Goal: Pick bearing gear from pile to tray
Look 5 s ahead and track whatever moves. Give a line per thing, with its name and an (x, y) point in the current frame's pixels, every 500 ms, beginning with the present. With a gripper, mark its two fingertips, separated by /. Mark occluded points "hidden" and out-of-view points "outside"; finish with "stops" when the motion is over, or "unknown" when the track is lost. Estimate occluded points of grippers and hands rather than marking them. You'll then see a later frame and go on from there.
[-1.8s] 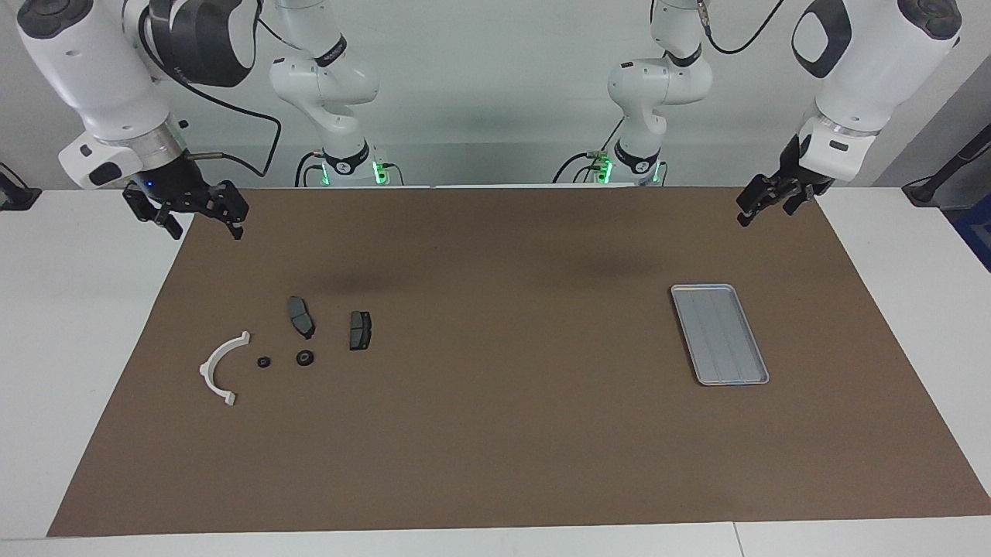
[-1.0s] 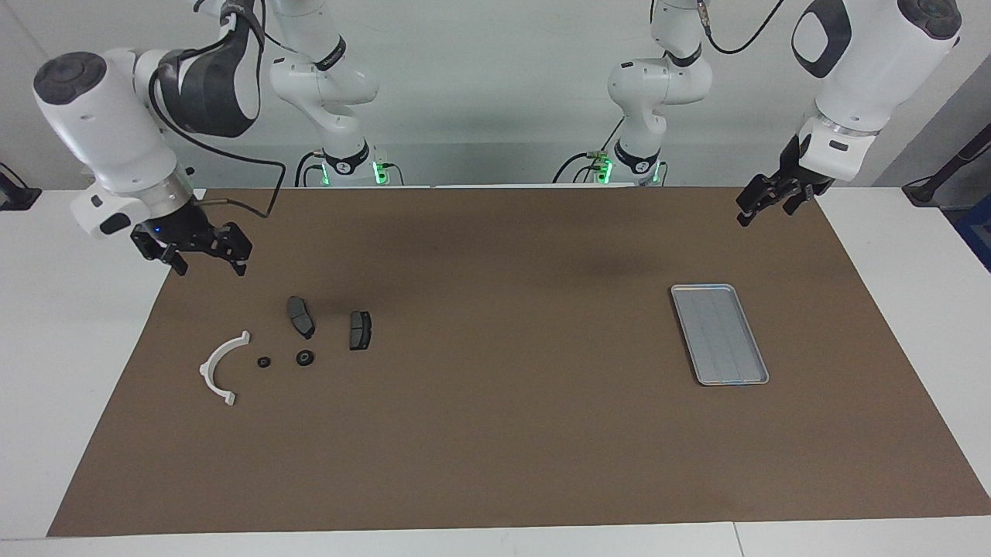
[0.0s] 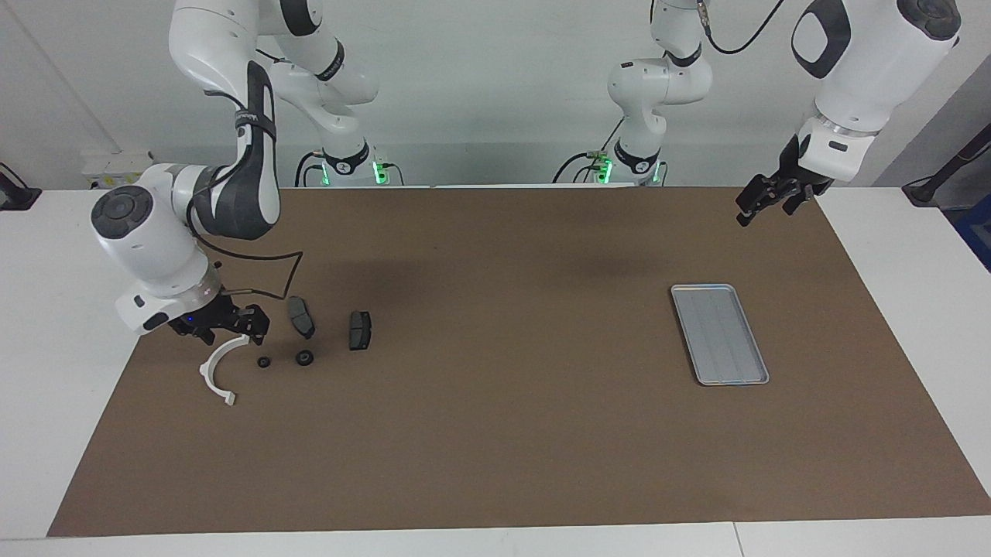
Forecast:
small black bearing gear: (263, 362) (263, 362) (263, 362) (263, 362) (263, 362) (263, 362) (263, 362) (263, 363) (251, 361) (335, 338) (420, 315)
robot's left gripper: (746, 221)/(788, 210) (742, 219)/(784, 208) (741, 218)/(783, 207) (741, 218)/(783, 207) (728, 220)/(770, 210) (723, 222)/(765, 213) (706, 230)/(747, 220) (705, 233)/(746, 222) (703, 235)/(744, 224) (698, 238)/(738, 227) (695, 240)/(735, 229)
robot's right gripper: (213, 342)/(259, 342) (222, 357)/(266, 357) (229, 364)/(272, 364) (236, 366)/(278, 365) (242, 365)/(280, 363) (251, 365)/(275, 364) (257, 366)/(268, 365) (257, 366)/(268, 365) (245, 363)/(257, 362) (288, 351)/(301, 351) (416, 316)/(428, 318)

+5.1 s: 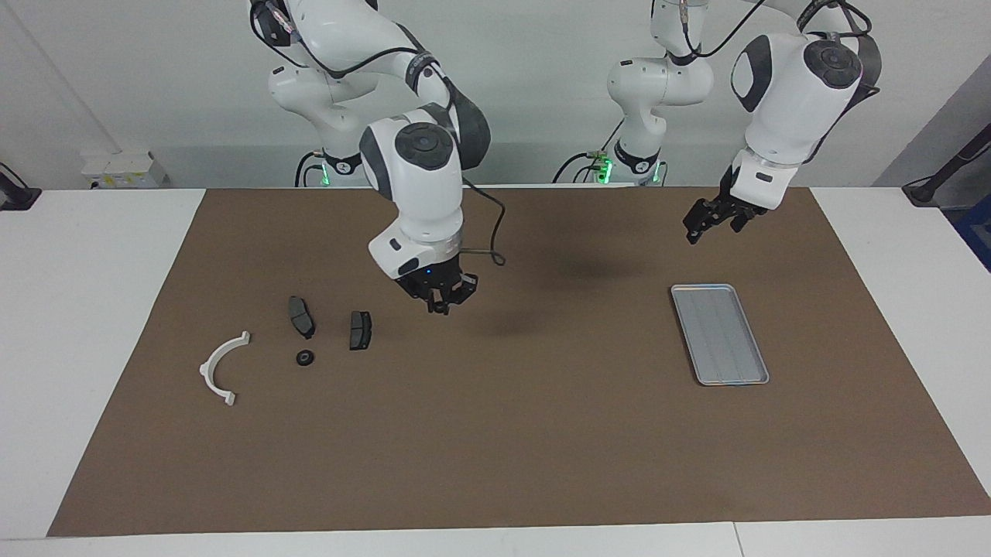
small black bearing gear: (438, 308) (497, 294) (510, 312) (499, 320) stops
robot's left gripper: (695, 240)/(735, 229) (691, 243)/(732, 231) (691, 244)/(732, 232) (675, 254)/(713, 242) (660, 263)/(698, 251) (608, 283)/(644, 269) (531, 304)/(567, 287) (486, 329)/(521, 311) (479, 330)/(514, 312) (484, 330)/(509, 315) (488, 328)/(503, 320)
robot's right gripper: (434, 309)/(446, 311) (497, 293)/(508, 295) (506, 315)/(516, 317) (496, 322)/(505, 324) (468, 322)/(504, 330) (330, 355)/(378, 359) (266, 358)/(315, 358) (275, 351)/(320, 350) (272, 352)/(316, 349) (279, 356)/(323, 353) (288, 363)/(328, 360)

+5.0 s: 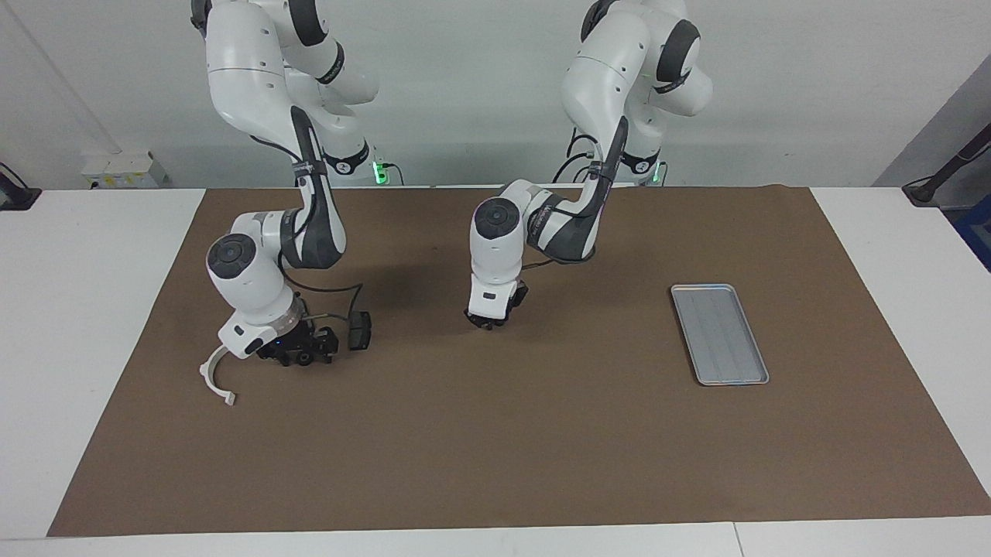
small black bearing gear: (499, 320) (499, 322) (561, 321) (638, 315) (701, 310) stops
larger black bearing gear: (305, 357) (305, 359) (312, 355) (385, 314) (495, 266) (510, 276) (509, 288) stops
robot's left gripper: (488, 328)/(503, 320) (495, 327)/(504, 322) (560, 324)/(568, 319) (640, 316)/(650, 312) (699, 311)/(708, 309) (698, 320)/(708, 318) (695, 317)/(704, 314) (693, 316)/(702, 314) (685, 318)/(714, 312) (666, 317)/(703, 306) (561, 304)/(597, 288)
robot's right gripper: (288, 363)/(328, 360) (299, 364)/(315, 363) (287, 368)/(305, 367) (364, 318)/(383, 320) (488, 268)/(504, 272) (504, 280)/(519, 283) (507, 296)/(522, 299) (503, 299)/(517, 302) (484, 301)/(517, 309) (414, 318)/(459, 326) (310, 325)/(363, 323)

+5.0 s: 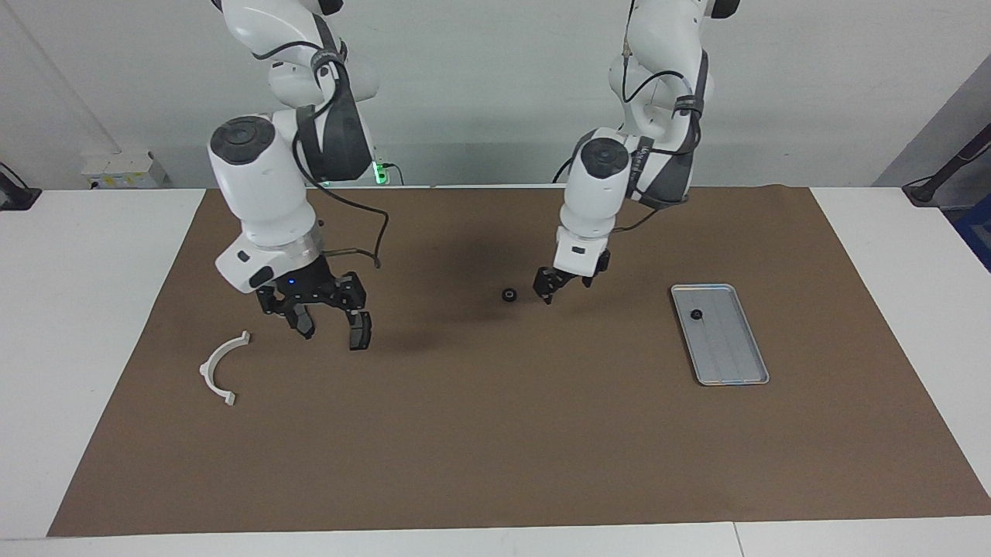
larger black bearing gear: (508, 294) (508, 294) (508, 294) (508, 294) (508, 294) (508, 294) (508, 294) (511, 294) (562, 299) (649, 312) (682, 323)
robot's left gripper: (549, 302)/(585, 287) (484, 306)/(519, 290) (492, 305)/(525, 288) (493, 306)/(524, 291) (494, 307)/(525, 292) (494, 306)/(524, 291) (499, 305)/(517, 296) (503, 304)/(515, 297) (561, 305)/(574, 297) (651, 317)/(665, 311) (693, 326)/(708, 322)
robot's right gripper: (298, 324)/(352, 321) (221, 260)/(278, 259) (220, 247)/(277, 246) (181, 225)/(239, 227) (183, 220)/(241, 221) (189, 212)/(246, 213) stops

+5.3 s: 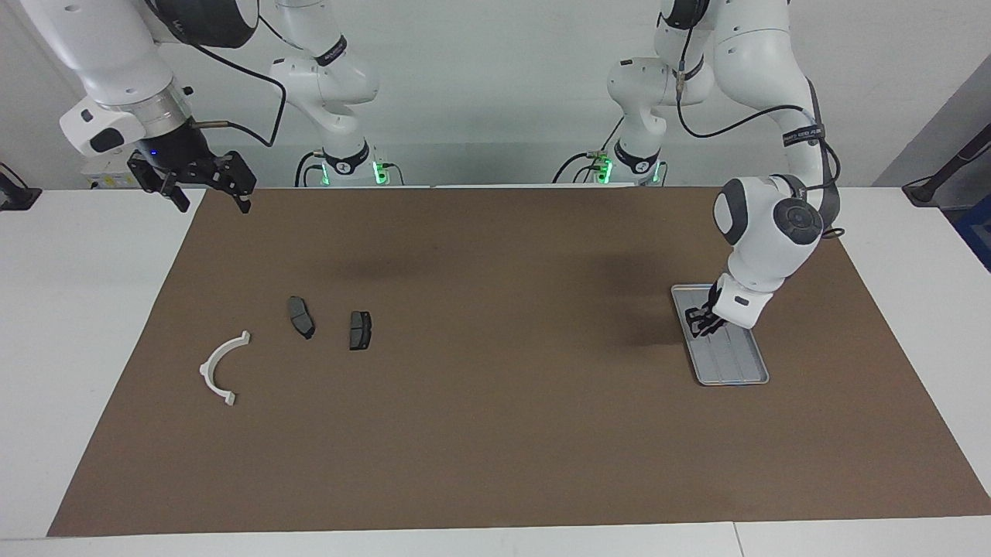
robot's left gripper: (697, 335)/(711, 331) (703, 345)/(717, 342) (702, 350)/(716, 346) (696, 350)/(722, 344) (722, 333)/(760, 323) (734, 277)/(775, 268) (738, 233)/(780, 225) (734, 234)/(777, 226) (732, 232)/(775, 225) (741, 217)/(787, 210) (744, 226)/(790, 220)

